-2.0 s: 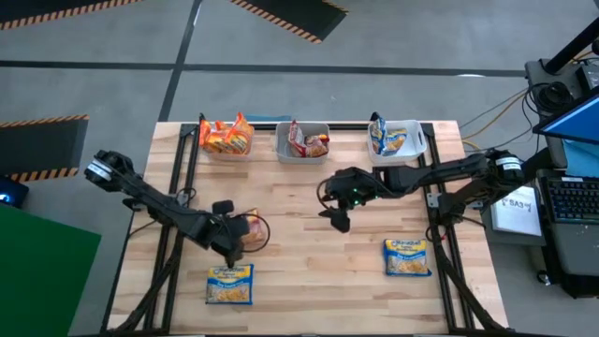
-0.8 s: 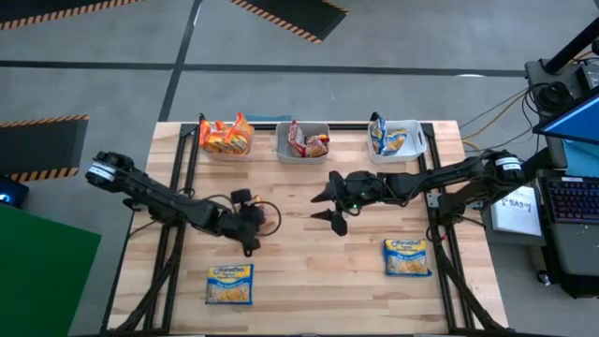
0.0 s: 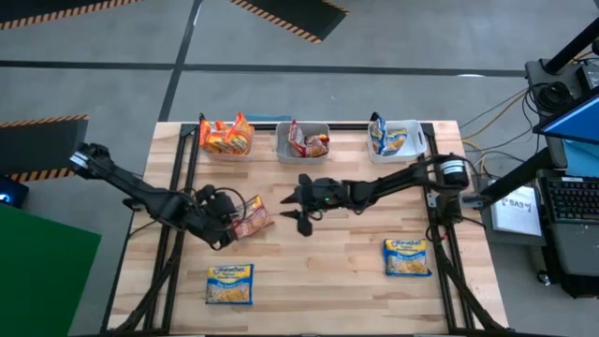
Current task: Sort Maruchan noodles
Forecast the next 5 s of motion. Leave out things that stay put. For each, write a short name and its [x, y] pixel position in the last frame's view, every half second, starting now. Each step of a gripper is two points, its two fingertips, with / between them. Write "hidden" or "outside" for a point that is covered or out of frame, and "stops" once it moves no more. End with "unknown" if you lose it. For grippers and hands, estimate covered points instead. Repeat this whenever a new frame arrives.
red noodle packet: [248, 218] [246, 218] [246, 218] [247, 218] [247, 218] [248, 217] [250, 213] [255, 201] [257, 172] [258, 134] [272, 120]
robot's left gripper: [237, 212]/[238, 215] [233, 210]/[235, 215] [228, 207]/[235, 213] [227, 210]/[235, 212] [226, 210]/[239, 214] [238, 211]/[247, 215] [244, 211]/[244, 212] [250, 195]/[250, 195] [253, 167]/[253, 167] [265, 122]/[265, 122] [274, 111]/[274, 111]
robot's right gripper: [280, 211]/[281, 202] [262, 217]/[262, 216] [265, 222]/[265, 222] [270, 221]/[270, 221] [270, 220]/[270, 220] [270, 220]/[270, 220] [272, 219]/[272, 219] [283, 202]/[283, 202] [315, 176]/[315, 176] [333, 168]/[333, 168] [335, 166]/[335, 166]

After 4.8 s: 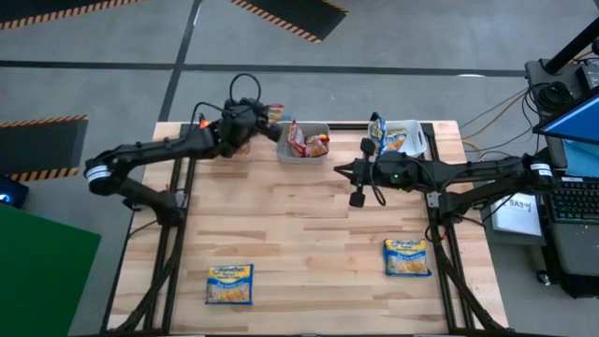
red noodle packet: [266, 117] [281, 124] [284, 133] [286, 137] stops
blue noodle packet: [406, 257] [406, 257] [406, 257] [406, 257] [406, 257] [406, 257] [406, 257] [406, 257] [406, 257] [406, 257] [382, 240]
robot's left gripper: [267, 108]/[267, 108] [280, 111]/[280, 111] [287, 118]/[287, 118] [289, 126]/[289, 126] [285, 126]/[286, 127] [279, 117]/[288, 124] [276, 118]/[283, 123] [276, 115]/[283, 121] [280, 175]/[282, 185] [275, 187]/[277, 197] [276, 187]/[277, 197]
robot's right gripper: [334, 168]/[334, 168] [337, 163]/[337, 163] [338, 161]/[338, 161] [338, 160]/[338, 160] [338, 159]/[338, 159] [339, 159]/[339, 159] [338, 159]/[338, 159] [338, 161]/[338, 161] [343, 217]/[343, 217] [403, 256]/[403, 256] [407, 265]/[407, 265]

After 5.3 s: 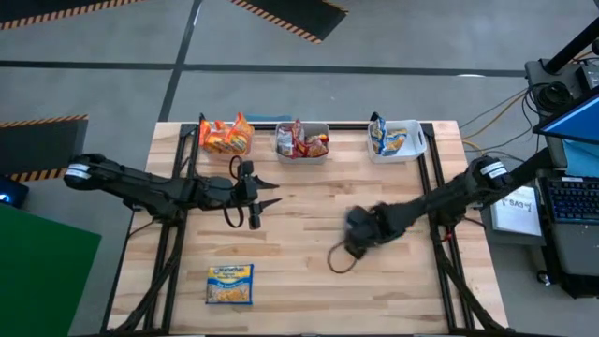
blue noodle packet: [364, 227] [333, 202] [334, 202] [335, 202] [333, 202] [331, 202] [329, 202] [328, 201] [337, 180] [360, 147] [392, 122]
robot's left gripper: [279, 187]/[281, 197] [293, 194]/[295, 204] [312, 199]/[313, 208] [317, 202]/[318, 211] [314, 203]/[316, 212] [313, 202]/[315, 211] [313, 202]/[315, 211] [313, 202]/[315, 210] [301, 192]/[304, 201] [289, 188]/[292, 197] [286, 188]/[289, 198]
robot's right gripper: [363, 237]/[363, 237] [342, 211]/[342, 211] [353, 204]/[353, 204] [358, 205]/[360, 203] [350, 201]/[360, 198] [338, 203]/[346, 200] [327, 204]/[333, 200] [329, 202]/[330, 201] [332, 192]/[333, 191] [359, 147]/[360, 146] [397, 123]/[399, 122]

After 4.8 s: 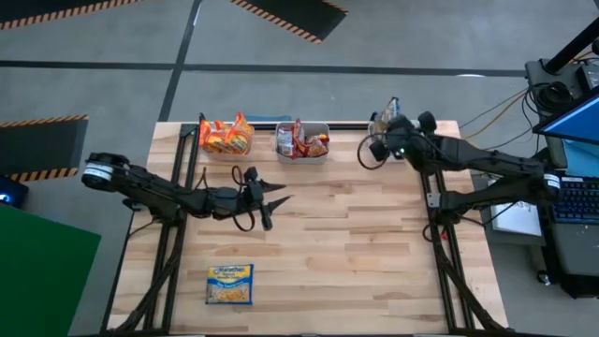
blue noodle packet: [387, 118] [401, 129] [399, 130] [399, 134] stops
robot's left gripper: [286, 187]/[289, 196] [287, 189]/[290, 198] [287, 189]/[290, 198] [287, 189]/[290, 198] [286, 190]/[290, 198] [286, 190]/[290, 199] [286, 190]/[290, 199] [286, 190]/[290, 199] [286, 190]/[290, 199] [289, 228]/[289, 236] [231, 273]/[231, 274]
robot's right gripper: [387, 124]/[389, 123] [399, 132]/[401, 131] [394, 131]/[396, 130] [386, 135]/[394, 132] [375, 128]/[385, 123] [359, 119]/[369, 114] [343, 150]/[351, 143] [336, 186]/[340, 176] [332, 191]/[334, 179] stops

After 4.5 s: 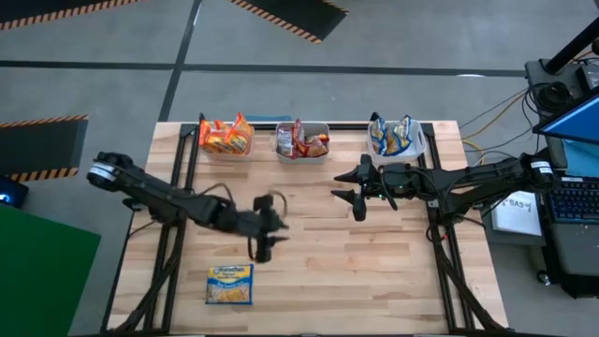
blue noodle packet: [229, 285] [232, 280] [235, 275] [240, 268] [252, 249] [264, 233] [274, 221] [276, 219] stops
robot's left gripper: [289, 228]/[289, 236] [231, 273]/[231, 274] [231, 276]/[231, 276] [249, 248]/[249, 248] [263, 222]/[263, 222] [244, 249]/[244, 249] [269, 217]/[269, 217] [265, 238]/[265, 238] [262, 232]/[262, 232] stops
robot's right gripper: [332, 191]/[334, 179] [332, 191]/[334, 180] [332, 191]/[334, 180] [332, 191]/[334, 180] [332, 183]/[336, 174] [317, 191]/[322, 182] [304, 191]/[310, 183] [299, 200]/[306, 193] [294, 203]/[301, 198] [294, 210]/[303, 204] [291, 209]/[301, 201]

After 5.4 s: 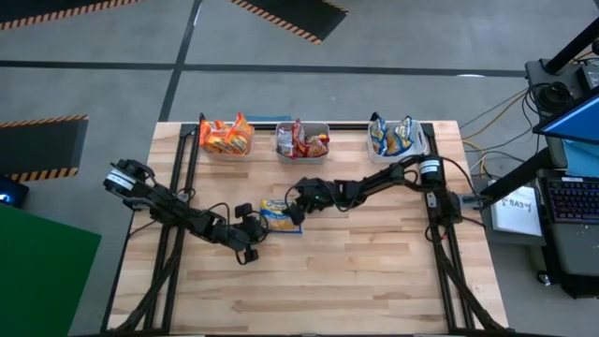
blue noodle packet: [280, 216] [280, 217] [280, 215] [287, 199] [330, 144] [420, 108] [422, 123] [412, 116] [410, 124] [408, 132] [407, 135]
robot's left gripper: [266, 233]/[266, 233] [267, 232]/[267, 232] [267, 232]/[267, 232] [265, 227]/[265, 227] [265, 215]/[265, 215] [266, 212]/[266, 212] stops
robot's right gripper: [282, 214]/[289, 206] [282, 213]/[285, 209] [283, 210]/[283, 209] [287, 197]/[287, 196] [323, 147]/[324, 147] [416, 108]/[417, 108] [422, 122]/[423, 122] [413, 114]/[414, 114] [403, 132]/[404, 132] [401, 133]/[409, 133] [401, 125]/[404, 124]

